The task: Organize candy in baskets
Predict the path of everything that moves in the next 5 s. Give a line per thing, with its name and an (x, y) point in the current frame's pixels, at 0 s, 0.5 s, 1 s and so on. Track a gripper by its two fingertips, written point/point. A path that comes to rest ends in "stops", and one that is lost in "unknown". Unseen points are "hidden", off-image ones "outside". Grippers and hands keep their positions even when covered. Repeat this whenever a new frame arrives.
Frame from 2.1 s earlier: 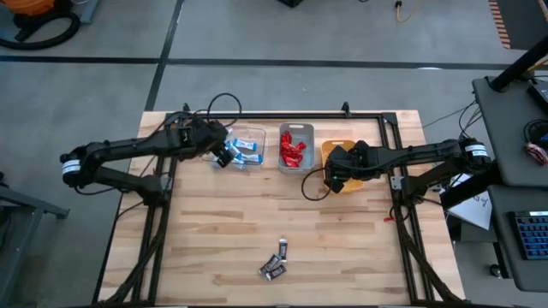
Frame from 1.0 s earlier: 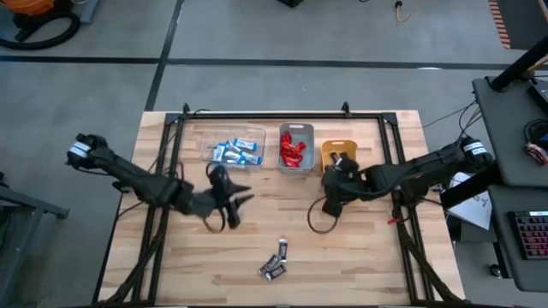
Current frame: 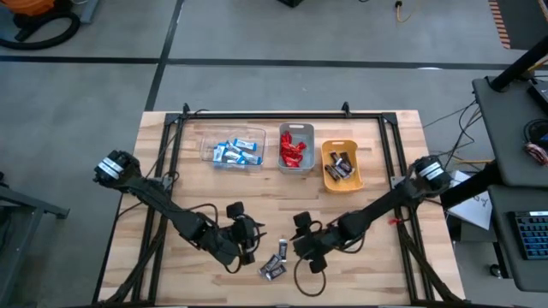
dark brown candy bar: (283, 250) (282, 249) (280, 249) (278, 248) (281, 240) (295, 228) (295, 228) (295, 228) hidden (296, 232) (297, 233)
robot's right gripper: (294, 249)/(291, 240) (286, 254)/(283, 245) (283, 251)/(279, 243) (280, 245)/(279, 245) (286, 236)/(286, 236) (304, 223)/(304, 223) (303, 227)/(303, 223) (297, 232)/(294, 219) (295, 235)/(292, 224) (294, 233)/(294, 232) (296, 230)/(296, 230)

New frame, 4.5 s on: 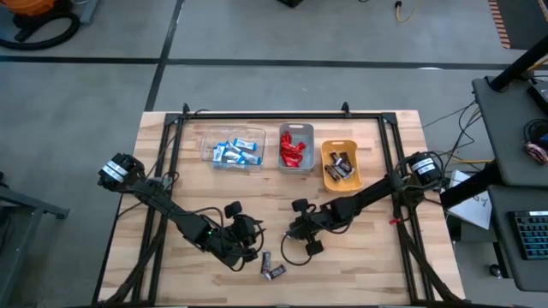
dark brown candy bar: (295, 232) (297, 233) (298, 235) (299, 236) (299, 236) (299, 236) (299, 236) (299, 237) (301, 234) (315, 187) (327, 165)
robot's left gripper: (263, 222)/(265, 228) (263, 226)/(265, 232) (262, 232)/(263, 238) (260, 234)/(262, 240) (261, 229)/(263, 235) (262, 228)/(263, 234) (262, 228)/(264, 234) (262, 228)/(264, 234) (262, 228)/(264, 234) (247, 208)/(249, 214) (246, 212)/(249, 217)
robot's right gripper: (294, 233)/(294, 232) (295, 231)/(295, 231) (300, 226)/(300, 226) (299, 229)/(299, 229) (305, 229)/(304, 226) (298, 240)/(297, 227) (295, 240)/(295, 235) (295, 238)/(295, 238) (297, 235)/(297, 235) (312, 188)/(312, 188) (341, 154)/(342, 153)

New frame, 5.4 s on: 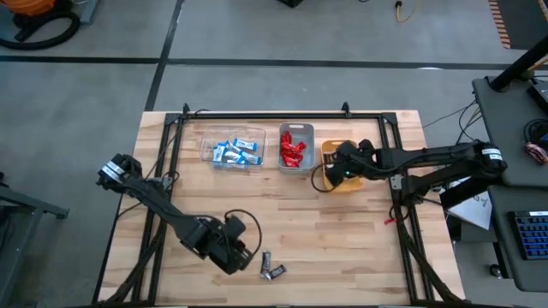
dark brown candy bar: (265, 262) (265, 262) hidden hidden hidden hidden hidden (274, 232) (264, 221) (264, 218) (272, 215)
robot's left gripper: (240, 240)/(244, 244) (254, 255)/(258, 258) (261, 255)/(270, 264) (260, 250)/(270, 260) (263, 253)/(269, 259) (269, 251)/(269, 251) (282, 238)/(282, 238) (274, 226)/(274, 226) (260, 215)/(260, 215) (269, 218)/(269, 219) (276, 211)/(276, 211)
robot's right gripper: (334, 160)/(340, 155) (331, 168)/(337, 162) (330, 173)/(336, 166) (330, 173)/(336, 167) (330, 174)/(336, 167) (330, 177)/(335, 170) (328, 192)/(332, 185) (327, 200)/(330, 192) (323, 201)/(326, 193) (300, 223)/(300, 213) (275, 221)/(276, 211)

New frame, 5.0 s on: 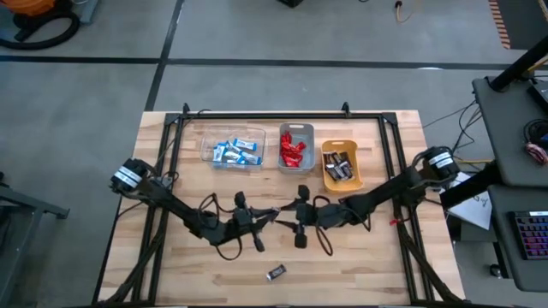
dark brown candy bar: (272, 215) (275, 213) (276, 212) (291, 203) hidden hidden hidden (331, 159) stops
robot's left gripper: (276, 211)/(276, 211) (277, 208)/(278, 208) (277, 207)/(278, 209) (276, 206)/(280, 213) (277, 210)/(280, 218) (275, 241)/(276, 249) (267, 248)/(267, 256) (264, 255)/(265, 264) (269, 259)/(270, 272) (275, 265)/(276, 277) (274, 262)/(276, 274)
robot's right gripper: (275, 221)/(276, 211) (271, 218)/(273, 209) (272, 213)/(272, 213) (283, 206)/(283, 206) (338, 161)/(338, 161) (347, 154)/(347, 154) (343, 156)/(349, 150) (339, 170)/(344, 164) (336, 194)/(340, 187) (335, 205)/(338, 196) (334, 206)/(337, 198)

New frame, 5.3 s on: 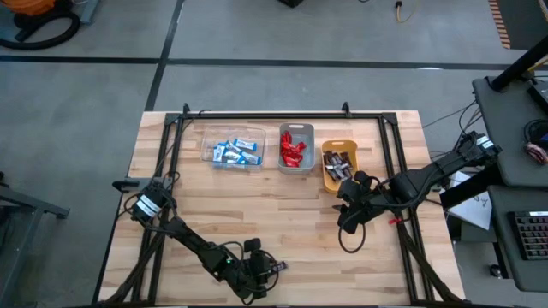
dark brown candy bar: (277, 268) (276, 265) (277, 257) (280, 247) (282, 247) (281, 250) (281, 251) (281, 251) (281, 251) hidden hidden
robot's left gripper: (275, 263)/(276, 271) (274, 264)/(275, 266) (275, 256)/(276, 258) (280, 245)/(281, 247) (284, 247)/(285, 249) (281, 250)/(281, 252) (264, 244)/(265, 247) (252, 231)/(253, 234) (243, 218)/(243, 220) (234, 202)/(235, 205) (236, 181)/(237, 183)
robot's right gripper: (334, 206)/(337, 198) (326, 214)/(328, 205) (309, 236)/(308, 226) (293, 247)/(293, 237) (289, 247)/(288, 243) (289, 247)/(289, 247) (284, 258)/(282, 248) (283, 255)/(282, 245) (281, 251)/(281, 250) (292, 215)/(292, 215) (336, 151)/(337, 151)

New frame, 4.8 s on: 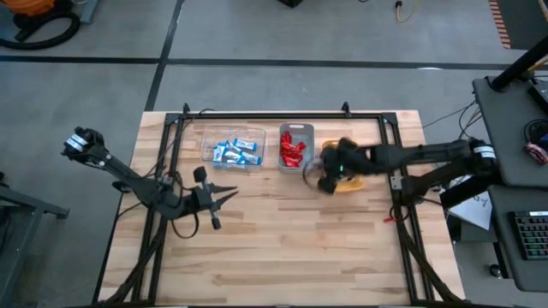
robot's left gripper: (237, 189)/(238, 192) (231, 172)/(232, 174) (229, 174)/(230, 176) (217, 172)/(217, 174) (207, 165)/(208, 167) (202, 158)/(203, 160) (208, 165)/(209, 166) stops
robot's right gripper: (318, 166)/(319, 165) (341, 151)/(344, 148) (332, 155)/(338, 148) (320, 163)/(321, 156) (321, 171)/(322, 164) (332, 174)/(332, 167) (339, 177)/(338, 171) (341, 179)/(340, 173) (345, 182)/(345, 177) (344, 179)/(344, 173) (343, 177)/(343, 171)

